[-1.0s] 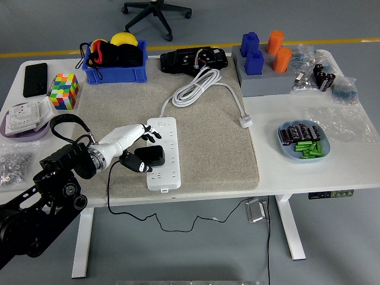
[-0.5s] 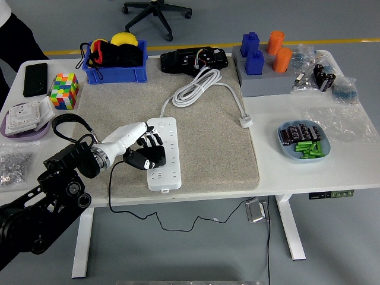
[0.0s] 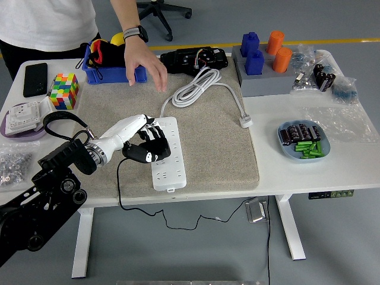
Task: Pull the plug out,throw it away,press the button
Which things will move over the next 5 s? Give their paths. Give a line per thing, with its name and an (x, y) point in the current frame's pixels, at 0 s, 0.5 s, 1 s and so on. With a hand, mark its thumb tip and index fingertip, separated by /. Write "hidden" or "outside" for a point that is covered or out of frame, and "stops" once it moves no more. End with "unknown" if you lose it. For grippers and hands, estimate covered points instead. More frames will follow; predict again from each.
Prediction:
black power adapter plug: (155, 150) (125, 134) (119, 144) (117, 153) stops
white and black robot hand: (159, 158)/(162, 136) (127, 141)/(129, 121) (122, 147)/(125, 125) (128, 142)/(133, 111) (152, 129)/(157, 103) (159, 125)/(165, 117) (158, 125)/(166, 124) (155, 124)/(164, 125) (154, 125)/(164, 126) (140, 101)/(150, 99) (116, 101)/(117, 81)
human hand with wristwatch on the right: (131, 84)/(159, 91) (145, 127)/(180, 129) (146, 124)/(179, 129) (154, 118)/(179, 126) (155, 118)/(179, 127) (156, 118)/(179, 128) (157, 118)/(179, 128) (157, 118)/(179, 128) (157, 118)/(179, 128) (151, 108)/(175, 114) outside
human hand on the left: outside outside outside (1, 15)/(0, 7) (4, 20)/(0, 9) (5, 21)/(0, 12) (6, 22)/(0, 15) (8, 21)/(1, 16) (8, 22)/(2, 15) (4, 18)/(1, 11) outside

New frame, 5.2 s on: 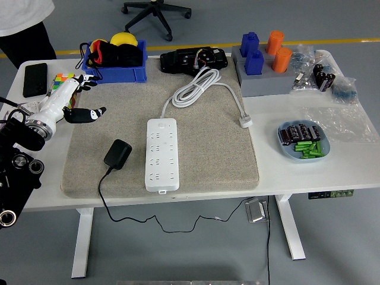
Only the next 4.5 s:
white and black robot hand: (105, 109)/(100, 78) (75, 113)/(61, 83) (74, 116)/(59, 87) (71, 114)/(57, 86) stops

